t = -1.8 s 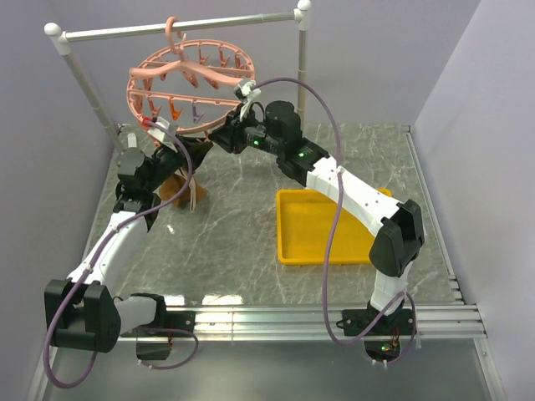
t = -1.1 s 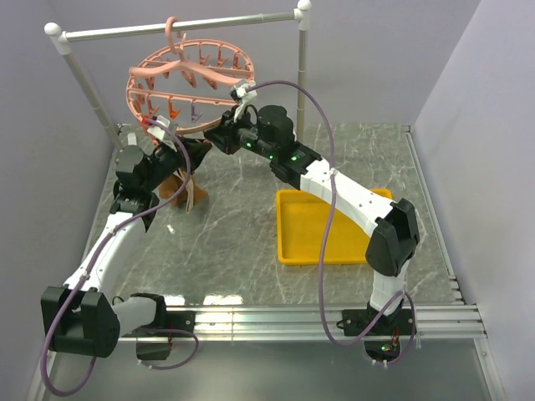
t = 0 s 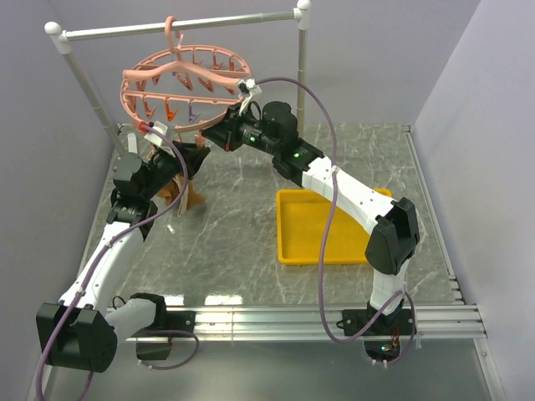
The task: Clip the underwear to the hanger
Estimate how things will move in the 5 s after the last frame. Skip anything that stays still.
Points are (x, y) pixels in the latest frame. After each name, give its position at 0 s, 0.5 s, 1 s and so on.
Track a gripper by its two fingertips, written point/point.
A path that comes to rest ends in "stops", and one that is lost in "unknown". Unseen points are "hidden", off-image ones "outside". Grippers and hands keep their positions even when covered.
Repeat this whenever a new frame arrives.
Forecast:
robot's left gripper: (204, 145)/(208, 147) (204, 145)/(208, 147) (206, 146)/(209, 148) (206, 146)/(209, 148) (206, 146)/(209, 148) (207, 145)/(211, 148) (208, 146)/(211, 149) (208, 146)/(211, 149) (205, 151)/(214, 160) (202, 177)/(208, 200) (199, 204)/(195, 225)
robot's right gripper: (203, 132)/(203, 132) (205, 134)/(213, 130) (199, 139)/(209, 134) (192, 138)/(203, 134) (200, 135)/(212, 131) (201, 132)/(214, 129) (197, 137)/(210, 132) (195, 139)/(203, 136) (201, 134)/(201, 134) stops

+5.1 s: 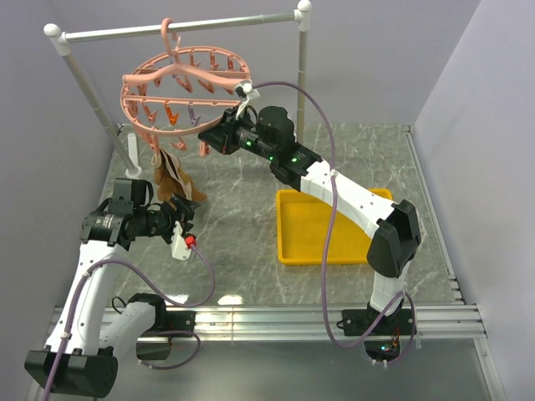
brown underwear: (175, 182) (175, 182) (175, 182) (174, 182) (174, 182) (177, 188) (184, 201) (190, 205) (194, 211) (198, 214) (200, 202)
robot's left gripper: (199, 205)/(193, 224) (195, 202)/(188, 219) (193, 191)/(186, 207) (193, 183)/(186, 198) (191, 180)/(186, 190) (193, 188)/(193, 188) (192, 194)/(192, 194) (196, 192)/(196, 192) (199, 196)/(199, 196) (198, 196)/(198, 196) (200, 172)/(200, 172)

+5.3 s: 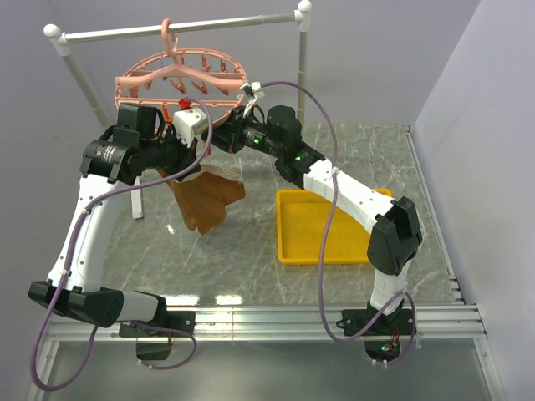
pink round clip hanger: (181, 92) (181, 94) (181, 94) (182, 94) (183, 95) (184, 96) (183, 98) (184, 99) stops
robot's left gripper: (200, 167)/(200, 167) (204, 166)/(204, 166) (203, 161)/(203, 161) (203, 159)/(203, 159) (198, 155)/(198, 155) (203, 161)/(203, 161) (198, 161)/(198, 161) (201, 165)/(201, 165) (197, 168)/(197, 168) stops
robot's right gripper: (202, 135)/(203, 135) (203, 135)/(203, 134) (203, 136)/(204, 136) (203, 137)/(204, 137) (204, 138)/(205, 137) (204, 139)/(205, 138) (204, 142)/(205, 141) (204, 142)/(204, 141) (205, 146)/(205, 145) stops

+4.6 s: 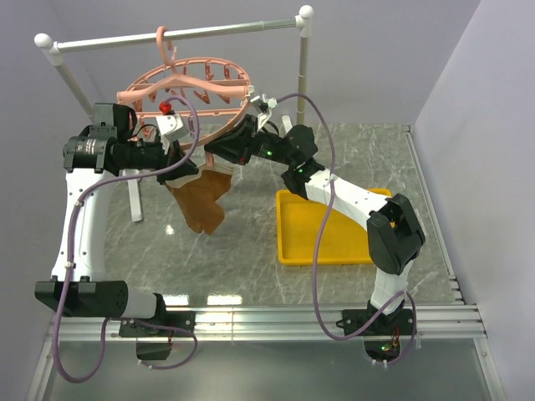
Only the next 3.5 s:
brown underwear: (198, 191) (199, 193) (203, 190) (205, 191) (194, 154) (204, 168) (206, 159) (207, 150)
pink round clip hanger: (184, 103) (185, 102) (179, 94) (181, 94) (177, 80) (180, 85) (178, 83) (177, 80)
robot's left gripper: (198, 170)/(198, 170) (199, 169)/(199, 169) (197, 167)/(197, 167) (193, 163)/(194, 165) (183, 161)/(195, 179) (174, 174)/(196, 192) (164, 182)/(190, 192) (156, 198)/(184, 204)
robot's right gripper: (204, 147)/(205, 145) (204, 149)/(205, 145) (203, 158)/(204, 148) (205, 166)/(208, 151) (219, 184)/(224, 168) (246, 191)/(254, 171) (281, 201)/(295, 179) (330, 195)/(353, 181)

